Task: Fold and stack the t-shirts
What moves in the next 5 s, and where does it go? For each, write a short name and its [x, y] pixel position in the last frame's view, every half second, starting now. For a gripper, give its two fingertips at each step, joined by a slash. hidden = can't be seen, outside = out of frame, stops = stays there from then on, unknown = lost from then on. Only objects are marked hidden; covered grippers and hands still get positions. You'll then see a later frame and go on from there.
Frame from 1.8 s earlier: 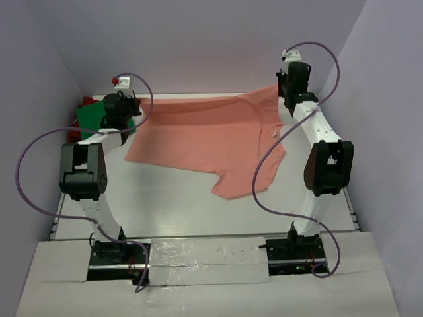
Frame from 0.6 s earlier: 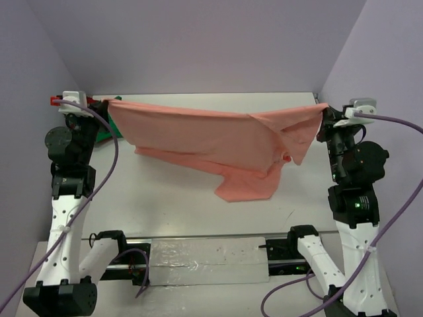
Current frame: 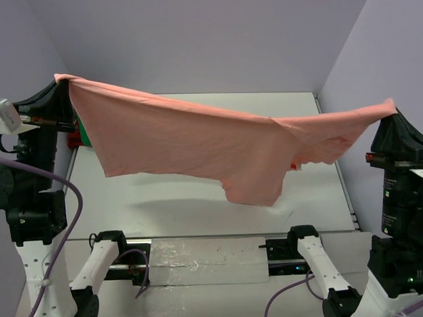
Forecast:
salmon pink t-shirt: [215, 142] [205, 139] [206, 141] [212, 145] [214, 146] [214, 148] [214, 150] stops
robot's left gripper: [62, 75]/[63, 75] [61, 57]/[62, 57] [112, 70]/[112, 70] [141, 99]/[142, 99] [144, 101]/[145, 101] [141, 109]/[141, 109] [135, 114]/[148, 116] [129, 113]/[146, 115] [113, 135]/[126, 136] [118, 157]/[130, 158] [129, 161]/[130, 161]
robot's right gripper: [389, 99]/[389, 99] [364, 57]/[364, 57] [302, 65]/[302, 65] [281, 88]/[281, 88] [279, 92]/[279, 92] [282, 99]/[282, 99] [270, 121]/[278, 119] [262, 132]/[272, 129] [252, 150]/[262, 142] [254, 149]/[265, 141] [256, 153]/[265, 146]

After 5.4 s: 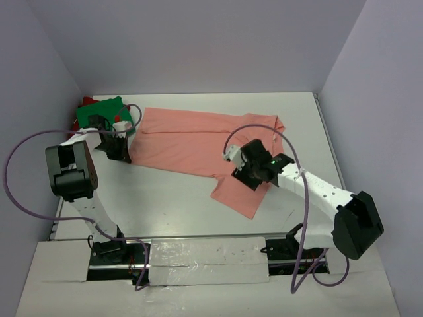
salmon pink t-shirt: [214, 152] [214, 152] [214, 152] [214, 152] [212, 147] [211, 140] [211, 137] stops
robot's left gripper: [130, 161]/[130, 161] [131, 162]/[131, 162] [131, 162]/[131, 162] [131, 163]/[131, 163] [128, 151]/[128, 151] [135, 131]/[135, 131] [139, 128]/[139, 128] [133, 128]/[145, 131] [130, 127]/[148, 131] [145, 105]/[145, 105] [152, 116]/[152, 116]
robot's right gripper: [248, 183]/[255, 172] [240, 208]/[243, 195] [233, 211]/[235, 201] [232, 202]/[232, 202] [241, 180]/[241, 180] [251, 145]/[251, 145] [256, 130]/[256, 130] [254, 125]/[261, 116] [258, 129]/[265, 123] [263, 122]/[263, 122] [271, 128]/[271, 128]

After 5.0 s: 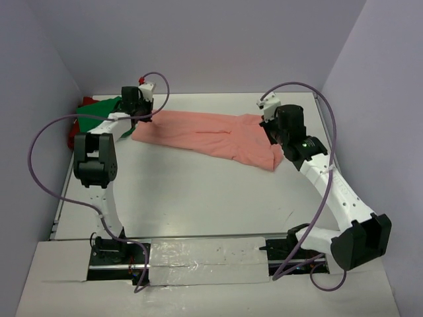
salmon pink t-shirt: [211, 136] [211, 137] [228, 154] [240, 167] [240, 168] [237, 167] [230, 161] [225, 163] stops
robot's left gripper: [152, 115]/[152, 115] [154, 129]/[154, 129] [175, 175]/[175, 175] [229, 205]/[229, 205] [227, 182]/[228, 184] [181, 124]/[188, 129] [151, 124]/[159, 129] [149, 127]/[157, 131] [158, 133]/[159, 134] [200, 174]/[200, 174] [197, 198]/[198, 200]
robot's right gripper: [270, 128]/[270, 128] [279, 123]/[279, 123] [291, 115]/[291, 115] [284, 119]/[284, 119] [274, 139]/[274, 139] [273, 145]/[273, 145] [257, 131]/[257, 131] [205, 142]/[205, 142] [212, 140]/[212, 140] [239, 99]/[260, 90] [255, 114]/[275, 107]

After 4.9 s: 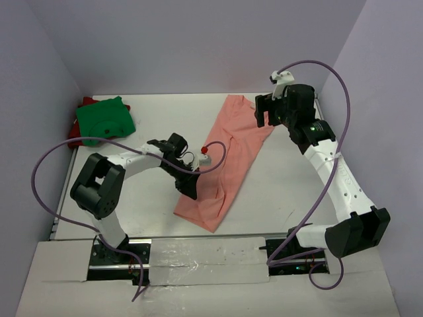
salmon pink t-shirt: [224, 162] [224, 162] [224, 162] [224, 162] [224, 162] [222, 165] [220, 167] [218, 169] [212, 172] [206, 175] [200, 180]
robot's left gripper: [197, 197]/[197, 199] [201, 201]/[202, 207] [204, 200]/[205, 204] [205, 210]/[205, 210] [202, 208]/[202, 208] [191, 220]/[191, 220] [188, 203]/[190, 210] [160, 138]/[173, 150] [142, 132]/[160, 142] [137, 130]/[156, 140] [138, 130]/[155, 141]
robot's right gripper: [255, 113]/[275, 107] [254, 114]/[273, 108] [254, 114]/[273, 108] [256, 113]/[275, 107] [256, 113]/[276, 107] [256, 115]/[275, 109] [241, 133]/[252, 126] [239, 135]/[239, 135] [235, 133]/[235, 133] [211, 142]/[211, 142] [185, 158]/[185, 158]

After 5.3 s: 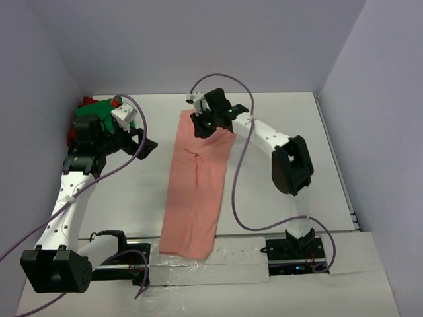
salmon pink t-shirt: [198, 183] [198, 182] [198, 182] [198, 182] [198, 182] [198, 182] [198, 180] [200, 171] [203, 154] [205, 141] [205, 138]
robot's left gripper: [140, 131]/[157, 143] [138, 136]/[155, 147] [131, 137]/[148, 146] [131, 138]/[148, 147] [131, 139]/[148, 147] [132, 139]/[149, 148] [133, 139]/[150, 149] [135, 141]/[151, 150] [137, 142]/[152, 152] stops
robot's right gripper: [195, 137]/[196, 136] [190, 205]/[192, 190] [202, 237]/[198, 222] [191, 256]/[186, 239] [185, 261]/[182, 246] [185, 256]/[183, 241] [182, 248]/[182, 248] [190, 209]/[190, 209] [191, 180]/[191, 180] [200, 150]/[200, 150] [194, 148]/[198, 137]

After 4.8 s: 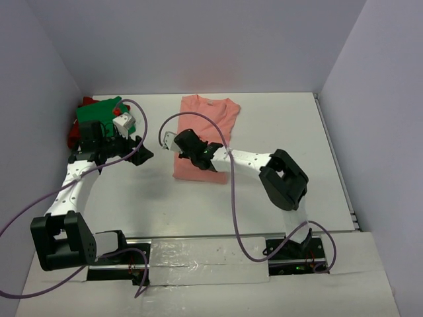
salmon pink t-shirt: [205, 139] [205, 138] [205, 138] [205, 138] [205, 138] [205, 140] [204, 160] [198, 165] [197, 165] [197, 161] [198, 157]
robot's right gripper: [199, 146]/[199, 146] [197, 133]/[203, 122] [192, 146]/[198, 135] [197, 192]/[199, 179] [200, 186]/[201, 174] [205, 170]/[206, 167] [204, 186]/[204, 186] [195, 204]/[195, 204] [203, 151]/[203, 150] [206, 144]/[211, 129] [214, 125]/[222, 114]

